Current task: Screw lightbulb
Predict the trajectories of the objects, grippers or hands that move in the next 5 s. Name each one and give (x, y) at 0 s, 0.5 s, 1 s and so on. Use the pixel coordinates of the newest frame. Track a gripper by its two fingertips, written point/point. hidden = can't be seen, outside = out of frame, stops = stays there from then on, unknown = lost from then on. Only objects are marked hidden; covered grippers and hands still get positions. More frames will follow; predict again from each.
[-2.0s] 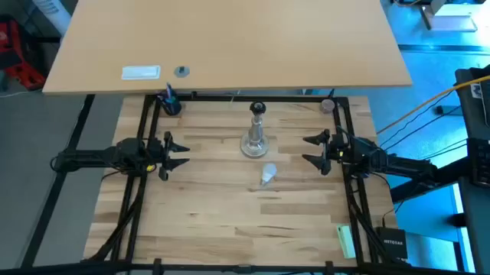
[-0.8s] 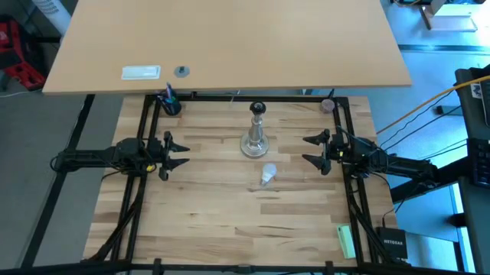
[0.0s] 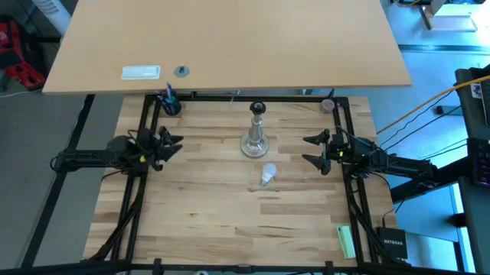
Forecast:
white lightbulb: (269, 173) (269, 173) (269, 173) (269, 173) (269, 173) (269, 173) (269, 173) (269, 173) (273, 175) (278, 177) (281, 178)
robot's left gripper: (184, 138)/(183, 146) (183, 136)/(183, 144) (209, 142)/(209, 152) (244, 144)/(245, 154) (262, 144)/(266, 159) (264, 159)/(270, 172) (262, 168)/(269, 180) (262, 172)/(270, 184) (262, 168)/(269, 179) (267, 174)/(270, 183) (270, 175)/(271, 180)
robot's right gripper: (302, 155)/(303, 140) (302, 155)/(303, 140) (302, 155)/(303, 140) (302, 155)/(303, 140) (302, 156)/(303, 141) (305, 167)/(301, 150) (298, 177)/(295, 162) (291, 181)/(289, 166) (285, 177)/(286, 161) (284, 182)/(283, 167) (284, 182)/(284, 167)

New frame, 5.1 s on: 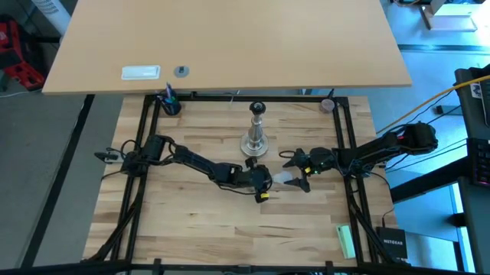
white lightbulb: (282, 178) (283, 178) (282, 175) (281, 172) (279, 168) (272, 160) (275, 171) (280, 172) (278, 173) (273, 175) (265, 178)
robot's right gripper: (284, 183)/(284, 167) (285, 184)/(285, 169) (286, 184)/(283, 169) (297, 174)/(293, 160) (290, 167)/(287, 155) (275, 169)/(276, 152) (270, 180)/(266, 160) (271, 182)/(268, 169) (270, 180)/(269, 171) (267, 180)/(266, 172) (259, 187)/(258, 178)

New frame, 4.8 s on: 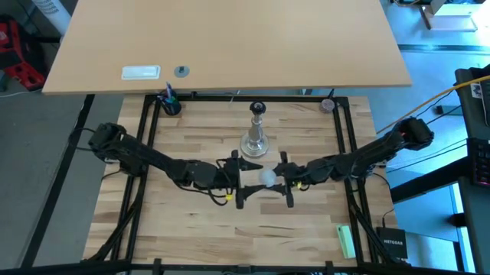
white lightbulb: (267, 177) (262, 180) (260, 180) (260, 178) (258, 176) (243, 164) (236, 149) (234, 137) (234, 143) (254, 143) (251, 141)
silver lamp base with socket: (255, 132) (255, 132) (255, 132) (255, 132) (255, 132) (255, 132) (255, 132) (254, 133) (255, 167) stops
robot's left gripper: (263, 168)/(266, 186) (266, 172)/(269, 190) (263, 168)/(268, 185) (263, 169)/(268, 182) (261, 168)/(265, 181) (242, 153)/(250, 165) (237, 139)/(245, 151) (233, 124)/(241, 136) (234, 132)/(242, 146) (253, 130)/(262, 144) (249, 127)/(259, 139)
robot's right gripper: (261, 185)/(261, 177) (256, 189)/(255, 180) (256, 185)/(256, 176) (256, 185)/(256, 176) (261, 187)/(261, 169) (274, 174)/(276, 155) (264, 141)/(271, 126) (250, 133)/(253, 122) (251, 163)/(250, 156) (250, 167)/(249, 160) (249, 163)/(249, 156)

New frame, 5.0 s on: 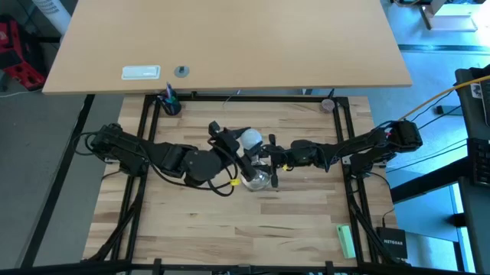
white lightbulb: (251, 141) (253, 140) (257, 151) (264, 170) (266, 186) (267, 176) (268, 164) (268, 159) (267, 158) (267, 160) (267, 179)
silver lamp base with socket: (256, 168) (257, 168) (260, 174) (266, 191) (270, 200) (266, 193) (264, 185) (261, 183) (259, 183) (261, 182) (266, 196)
robot's left gripper: (249, 127)/(259, 139) (251, 128)/(261, 139) (257, 138)/(265, 152) (271, 160)/(273, 177) (276, 178)/(270, 194) (275, 168)/(271, 184) (273, 152)/(274, 168) (272, 151)/(273, 166) (272, 150)/(274, 165) (272, 150)/(274, 165) (276, 168)/(274, 185)
robot's right gripper: (249, 163)/(249, 156) (249, 162)/(249, 154) (253, 176)/(251, 168) (266, 199)/(261, 192) (270, 206)/(264, 200) (259, 192)/(252, 175) (273, 175)/(272, 157) (262, 181)/(267, 167) (257, 179)/(264, 165) (255, 175)/(259, 168) (261, 198)/(260, 189)

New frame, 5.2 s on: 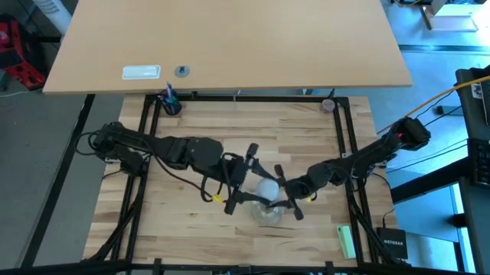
white lightbulb: (267, 190) (269, 192) (273, 180) (273, 180) (273, 179) (274, 176) (273, 176) (270, 189) (268, 194) (271, 181) (274, 175)
robot's left gripper: (277, 179)/(272, 195) (279, 184)/(272, 199) (280, 175)/(275, 191) (281, 172)/(277, 188) (281, 171)/(277, 187) (281, 170)/(277, 186) (281, 168)/(278, 183) (280, 184)/(273, 200) (277, 187)/(267, 201) (280, 173)/(274, 188) (281, 166)/(277, 181)
robot's right gripper: (267, 210)/(263, 202) (266, 207)/(262, 198) (271, 196)/(268, 173) (287, 196)/(288, 176) (279, 195)/(288, 178) (266, 196)/(272, 181) (265, 188)/(268, 181) (269, 212)/(267, 202) (272, 216)/(266, 209) (270, 197)/(267, 176) (283, 200)/(284, 182)

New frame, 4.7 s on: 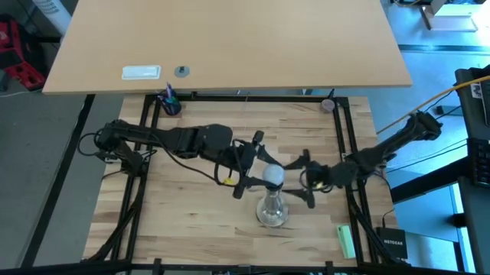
white lightbulb: (273, 176) (274, 173) (272, 179) (271, 186) (270, 191) (273, 176) (274, 174) (273, 177) (270, 186) (270, 184) (271, 176)
robot's left gripper: (281, 169)/(276, 184) (281, 166)/(277, 181) (281, 165)/(278, 181) (279, 181)/(273, 196) (277, 186)/(269, 200) (280, 170)/(276, 186) (281, 166)/(277, 181) (281, 164)/(278, 179) (279, 171)/(275, 187) (277, 179)/(269, 194) (279, 168)/(274, 184)
robot's right gripper: (281, 189)/(281, 169) (273, 202)/(276, 186) (268, 196)/(271, 188) (270, 209)/(268, 200) (270, 213)/(265, 206) (279, 191)/(277, 173) (278, 204)/(280, 185) (271, 195)/(275, 182) (270, 199)/(270, 191) (269, 205)/(264, 198) (275, 194)/(271, 176)

